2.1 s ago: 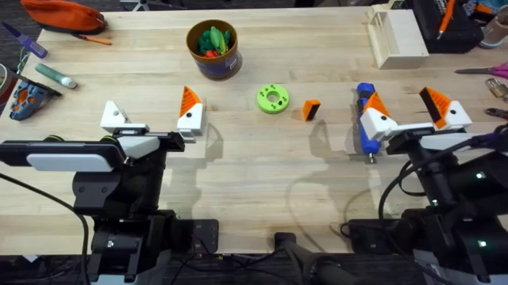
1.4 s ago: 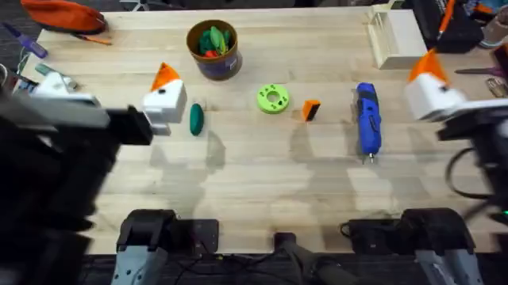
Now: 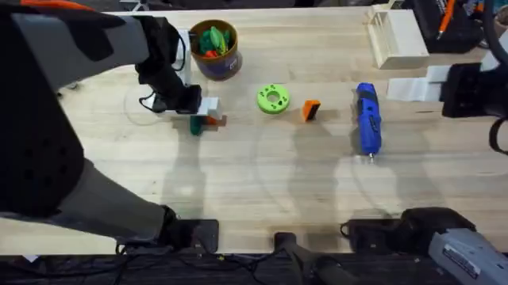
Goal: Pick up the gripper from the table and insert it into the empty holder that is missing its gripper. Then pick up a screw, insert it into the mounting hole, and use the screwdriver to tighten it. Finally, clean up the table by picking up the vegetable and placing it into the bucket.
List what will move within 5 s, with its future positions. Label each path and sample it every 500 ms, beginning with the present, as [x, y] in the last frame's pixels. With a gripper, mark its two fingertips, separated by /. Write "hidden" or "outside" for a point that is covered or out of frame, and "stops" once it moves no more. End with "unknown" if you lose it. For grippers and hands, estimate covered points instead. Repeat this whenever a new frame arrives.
left gripper: [161, 109]/[210, 123] [178, 107]/[200, 121] [154, 92]/[198, 104] [121, 74]/[198, 83] [73, 70]/[183, 71] [60, 62]/[178, 69] [91, 59]/[201, 82] [150, 75]/[237, 110] [193, 100]/[257, 146] [218, 119]/[267, 174] [222, 121]/[268, 182]
right gripper: [392, 95]/[451, 95] [392, 95]/[451, 95] [392, 95]/[451, 95] [392, 96]/[451, 96] [391, 105]/[450, 105] [389, 125]/[449, 124] [389, 136]/[448, 135] stops

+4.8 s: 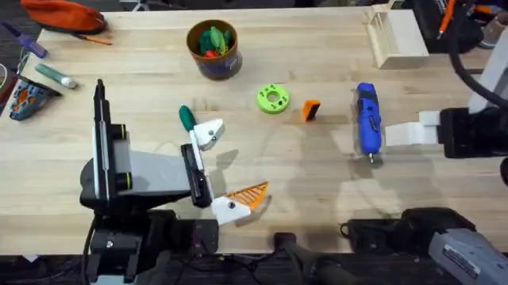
right gripper: [389, 136]/[448, 135] [389, 136]/[448, 135] [389, 136]/[448, 135] [362, 106]/[419, 105] [332, 95]/[386, 86] [308, 106]/[354, 93] [296, 110]/[337, 98] [296, 111]/[331, 102] [300, 113]/[327, 106] [303, 113]/[322, 109] [307, 112]/[317, 110]

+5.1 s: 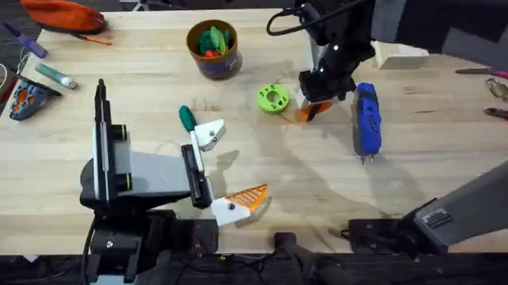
orange gripper finger with black pad: [310, 111] [310, 111] [314, 97] [300, 87] [277, 114] [273, 124] [271, 139] [264, 139] [251, 136] stops
right gripper: [308, 112]/[316, 111] [308, 112]/[316, 111] [312, 98]/[320, 100] [300, 86]/[305, 94] [279, 111]/[284, 121] [277, 122]/[281, 131] [275, 135]/[279, 147] [268, 135]/[273, 146] [255, 132]/[260, 143] [256, 127]/[261, 136] [255, 131]/[259, 141]

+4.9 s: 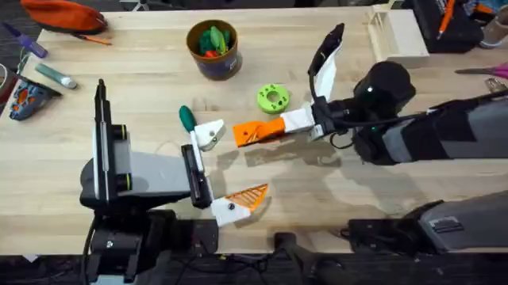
orange gripper finger with black pad: [252, 133] [246, 136] [241, 138] [238, 140] [236, 140] [235, 136] [233, 134] [230, 136] [228, 136] [223, 135] [221, 134]
right gripper: [256, 131]/[260, 140] [251, 133]/[256, 143] [246, 135]/[251, 146] [243, 136]/[248, 147] [241, 135]/[247, 147] [239, 132]/[245, 144] [236, 130]/[241, 142] [232, 132]/[238, 144] [230, 131]/[235, 143] [223, 130]/[229, 142] [221, 129]/[227, 142]

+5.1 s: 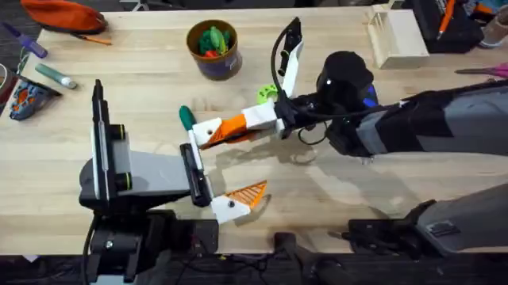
left gripper: [220, 119]/[267, 180] [220, 119]/[267, 180] [220, 118]/[267, 179] [219, 118]/[267, 178] [222, 119]/[267, 178] [236, 128]/[267, 180] [251, 136]/[268, 182] stops
right gripper: [221, 129]/[227, 142] [221, 129]/[227, 142] [220, 128]/[226, 141] [220, 128]/[226, 141] [218, 127]/[226, 140] [215, 124]/[227, 139] [212, 121]/[229, 139] [221, 115]/[237, 133] [263, 93]/[277, 111] [292, 86]/[322, 94] [278, 103]/[313, 92]

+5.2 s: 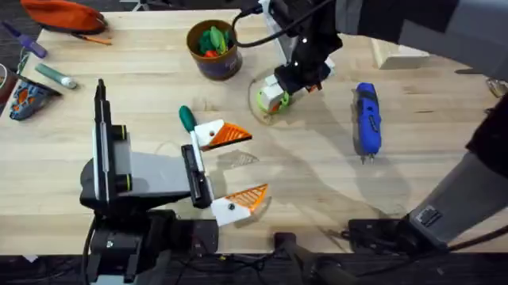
right gripper: [272, 110]/[309, 91] [263, 116]/[296, 93] [264, 117]/[294, 97] [266, 117]/[292, 98] [265, 105]/[289, 92] [271, 105]/[288, 95] [272, 106]/[286, 97] [273, 106]/[284, 100] [275, 107]/[282, 102] stops

